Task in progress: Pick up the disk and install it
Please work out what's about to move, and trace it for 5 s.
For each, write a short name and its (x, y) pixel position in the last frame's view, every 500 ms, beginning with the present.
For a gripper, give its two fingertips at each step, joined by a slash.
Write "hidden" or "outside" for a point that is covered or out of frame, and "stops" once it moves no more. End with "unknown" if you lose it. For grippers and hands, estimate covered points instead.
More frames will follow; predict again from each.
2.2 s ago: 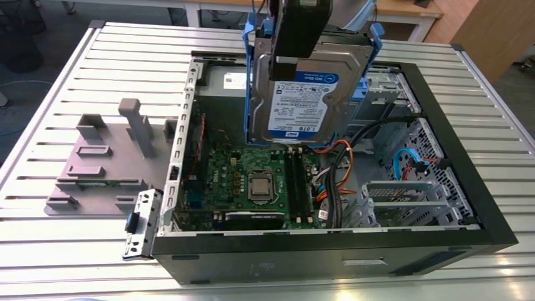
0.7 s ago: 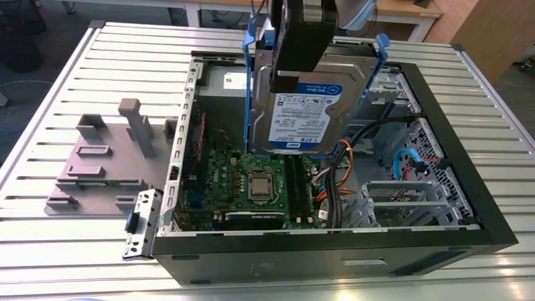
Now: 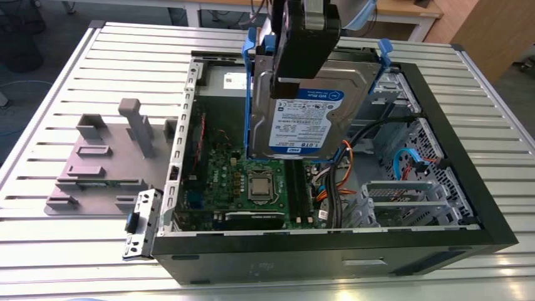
hard disk in blue caddy: (311, 102) (312, 102) (314, 103) (316, 103) (318, 103) (320, 103) (322, 103) (324, 104) (326, 104) stops
gripper: (282, 72)/(283, 93) (283, 73)/(284, 94) (285, 73)/(286, 94) (287, 73)/(289, 94) (290, 73)/(292, 94) (293, 73)/(295, 94) (295, 73)/(297, 94) (297, 73)/(299, 94) (298, 73)/(301, 94) stops

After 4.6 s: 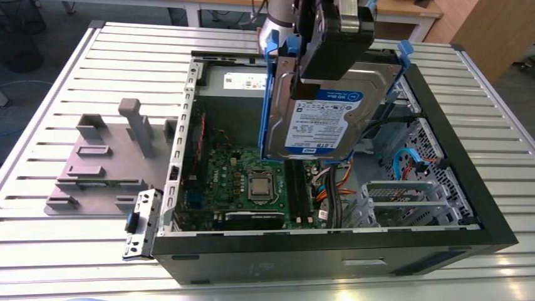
hard disk in blue caddy: (329, 104) (331, 104) (332, 104) (334, 104) (336, 104) (338, 104) (340, 104) (342, 104) (343, 104) stops
gripper: (300, 73)/(303, 94) (302, 74)/(305, 94) (304, 74)/(306, 94) (305, 74)/(308, 95) (307, 74)/(310, 95) (309, 74)/(312, 95) (312, 74)/(315, 95) (313, 74)/(316, 95) (315, 74)/(318, 95) stops

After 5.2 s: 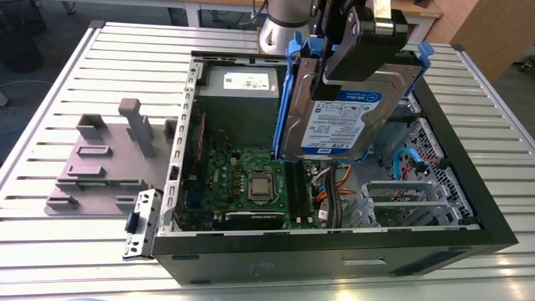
hard disk in blue caddy: (348, 105) (350, 105) (352, 105) (354, 105) (356, 105) (358, 105) (359, 105) (361, 105) (363, 105) stops
gripper: (319, 74)/(323, 95) (321, 74)/(325, 95) (323, 74)/(327, 95) (325, 74)/(329, 95) (327, 75)/(331, 95) (328, 75)/(332, 95) (330, 75)/(334, 95) (332, 75)/(336, 95) (334, 75)/(338, 96) stops

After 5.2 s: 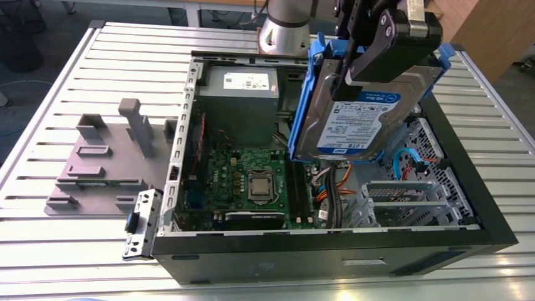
hard disk in blue caddy: (367, 105) (369, 105) (371, 105) (373, 105) (374, 105) (376, 105) (378, 105) (380, 105) (382, 105) stops
gripper: (338, 75)/(343, 96) (340, 75)/(344, 96) (341, 75)/(346, 96) (343, 75)/(348, 96) (345, 75)/(350, 96) (347, 75)/(352, 96) (348, 76)/(353, 96) (350, 76)/(355, 96) (351, 76)/(357, 96) stops

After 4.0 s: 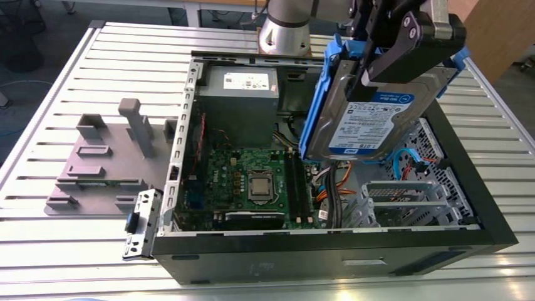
hard disk in blue caddy: (382, 105) (384, 105) (385, 105) (387, 105) (388, 105) (390, 105) (392, 105) (393, 105) stops
gripper: (351, 76)/(357, 96) (353, 76)/(359, 96) (355, 76)/(360, 96) (356, 76)/(362, 96) (358, 76)/(364, 97) (359, 76)/(365, 97) (361, 76)/(367, 97) (362, 76)/(368, 97) (363, 76)/(370, 97) stops

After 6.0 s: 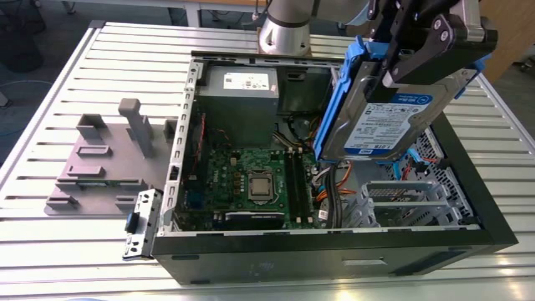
hard disk in blue caddy: (400, 105) (402, 106) (404, 106) (405, 107) (407, 107) (409, 111) (411, 114) (413, 118) (416, 120) (420, 121) (425, 121)
gripper: (369, 77)/(376, 97) (371, 77)/(378, 97) (372, 77)/(379, 97) (374, 77)/(381, 98) (376, 78)/(383, 98) (378, 80)/(385, 101) (380, 84)/(387, 106) (382, 89)/(389, 112) (384, 91)/(392, 114) (389, 92)/(397, 114) (394, 92)/(402, 115)

